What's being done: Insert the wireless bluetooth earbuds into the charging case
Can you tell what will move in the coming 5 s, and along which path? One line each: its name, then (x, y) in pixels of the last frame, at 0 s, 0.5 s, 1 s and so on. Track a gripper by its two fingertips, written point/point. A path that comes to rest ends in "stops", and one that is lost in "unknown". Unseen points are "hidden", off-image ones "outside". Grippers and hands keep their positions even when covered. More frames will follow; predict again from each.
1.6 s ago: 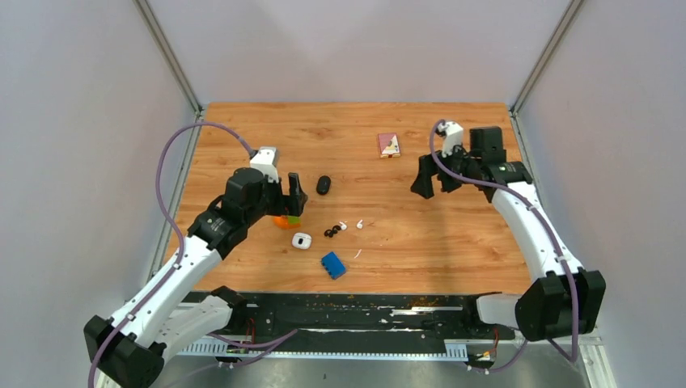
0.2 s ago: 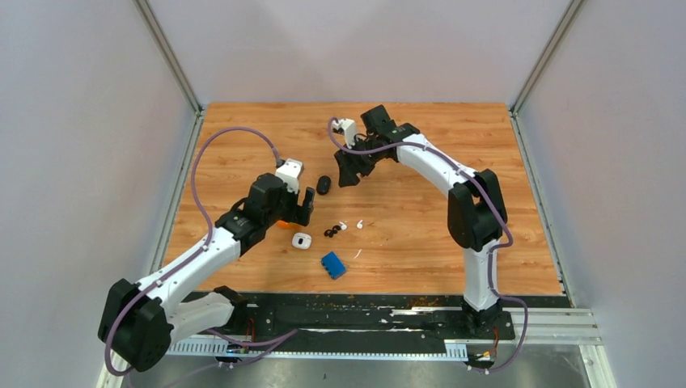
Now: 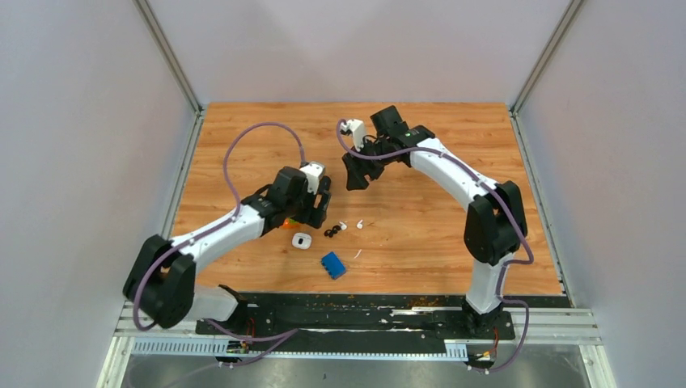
robot's left gripper: (302, 207)/(323, 216) (312, 186)/(333, 191) (277, 197)/(302, 200) (230, 210)/(260, 204) (228, 215)/(257, 208) (227, 186)/(256, 178) (236, 181)/(266, 176) (254, 164)/(284, 164) (311, 170)/(333, 178) (336, 211)/(347, 222) (359, 204)/(363, 207)
robot's right gripper: (349, 187)/(359, 175) (375, 185)/(386, 172) (369, 201)/(378, 187) (310, 251)/(314, 226) (302, 250)/(307, 228) (302, 250)/(305, 230) (302, 247)/(304, 232) (313, 246)/(315, 232) (363, 194)/(368, 178) (367, 205)/(370, 189) (363, 215)/(365, 199)

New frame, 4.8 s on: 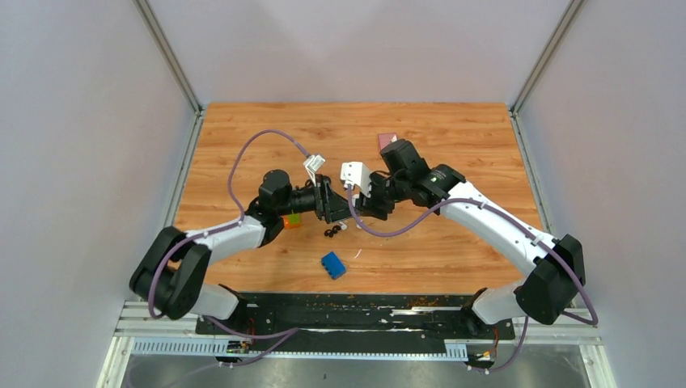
white charging case: hidden hidden hidden (355, 207) (356, 220) stops
robot's left gripper: (353, 206)/(359, 212) (360, 204)/(363, 206) (360, 207)/(361, 208) (353, 215)/(354, 216) (353, 224)/(354, 228) (354, 226)/(355, 230) (354, 225)/(355, 230) (353, 217)/(358, 231) (356, 220)/(359, 230) stops
robot's right gripper: (362, 213)/(363, 197) (363, 215)/(364, 199) (363, 214)/(364, 198) (367, 217)/(369, 192) (368, 226)/(366, 211) (364, 228)/(363, 220) (363, 232)/(361, 222) (364, 227)/(364, 220) stops

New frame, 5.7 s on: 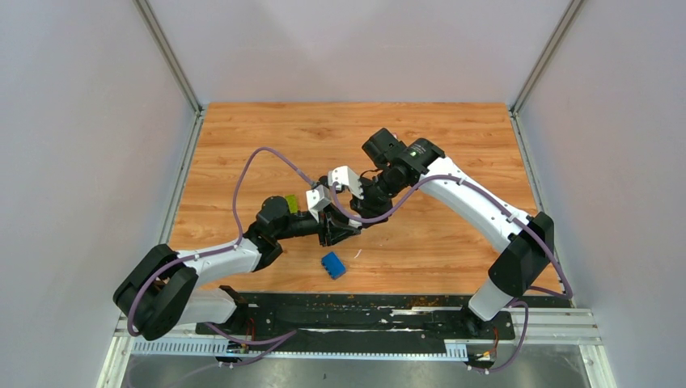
white charging case: (354, 223) (355, 223) (354, 222) (354, 221) (354, 221) (354, 220) (355, 219) (354, 217) (349, 209) (345, 201) (343, 199)
robot's left gripper: (358, 222)/(360, 231) (359, 223)/(360, 229) (359, 223)/(360, 231) (359, 224)/(361, 230) (359, 224)/(361, 232) (359, 225)/(361, 232) (360, 226)/(361, 231) (359, 223)/(360, 228) (359, 222)/(360, 227) (346, 207)/(348, 213) (344, 206)/(346, 211)
robot's right gripper: (365, 225)/(364, 217) (366, 224)/(365, 217) (365, 224)/(364, 217) (364, 224)/(363, 216) (363, 224)/(363, 216) (364, 225)/(363, 218) (364, 230)/(362, 216) (363, 216)/(363, 205) (363, 204)/(363, 194) (384, 206)/(387, 199) (372, 204)/(375, 199)

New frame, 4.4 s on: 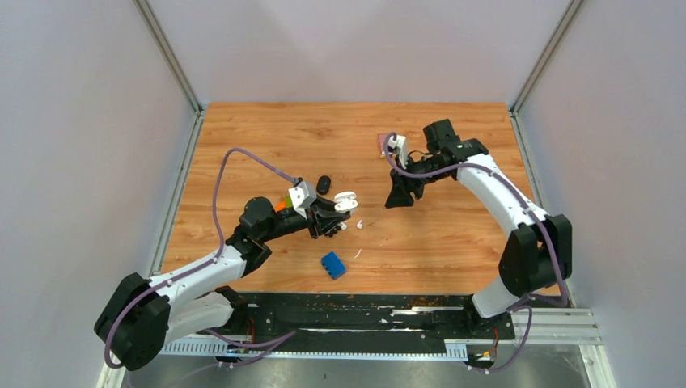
robot's right gripper: (386, 205)/(389, 196) (375, 205)/(377, 200) (365, 215)/(368, 209) (368, 216)/(371, 209) (359, 223)/(363, 214) (357, 230)/(360, 220) (356, 241)/(358, 233) (353, 235)/(354, 228) (351, 235)/(350, 224) (350, 237)/(348, 227) (350, 238)/(348, 230)

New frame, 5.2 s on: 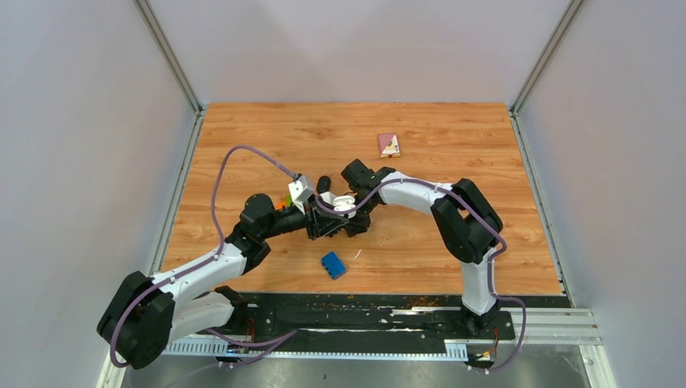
white earbud: hidden hidden hidden hidden (366, 191) (358, 179) hidden hidden hidden hidden (382, 225)
robot's right gripper: (350, 236)/(349, 230) (352, 234)/(351, 226) (351, 233)/(350, 228) (364, 221)/(364, 217) (388, 219)/(390, 217) (384, 200)/(387, 198) (361, 176)/(370, 171) (355, 181)/(362, 177) (359, 179)/(362, 177) (381, 206)/(382, 202) (391, 226)/(394, 221)

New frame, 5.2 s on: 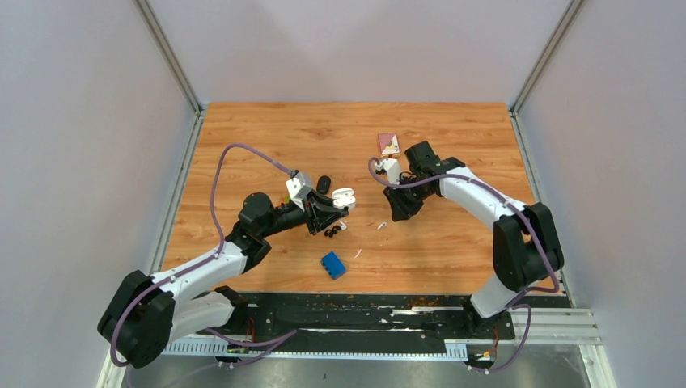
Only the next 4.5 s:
robot's right gripper: (393, 220)/(396, 216) (384, 230)/(390, 226) (378, 225)/(383, 222) (378, 224)/(383, 222) (380, 226)/(384, 224) (383, 233)/(388, 229) (382, 231)/(389, 227) (390, 224)/(395, 218) (392, 224)/(391, 212) (394, 233)/(389, 221)

